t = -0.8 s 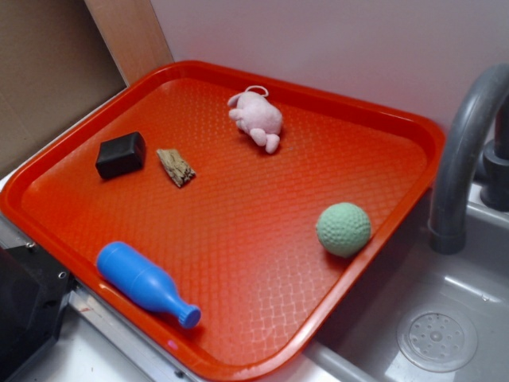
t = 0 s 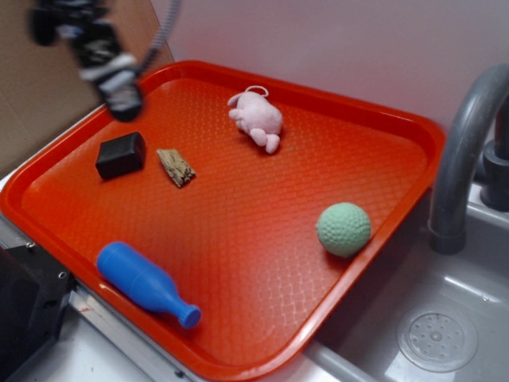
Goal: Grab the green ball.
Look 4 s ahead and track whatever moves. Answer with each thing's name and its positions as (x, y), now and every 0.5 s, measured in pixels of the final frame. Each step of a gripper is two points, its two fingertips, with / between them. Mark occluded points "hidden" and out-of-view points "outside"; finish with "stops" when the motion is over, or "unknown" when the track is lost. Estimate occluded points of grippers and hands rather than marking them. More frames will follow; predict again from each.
green dimpled ball: (344, 229) (344, 229) (344, 229) (344, 229) (347, 227) (316, 212) (226, 149) (112, 60) (56, 22)
black robot gripper: (129, 118)/(99, 44) (215, 200)/(226, 135) (243, 228)/(261, 164) (273, 241)/(293, 178) (322, 261)/(338, 200) (305, 253)/(324, 196) (217, 183)/(233, 131) (122, 83)/(101, 46) (78, 37)/(30, 12)

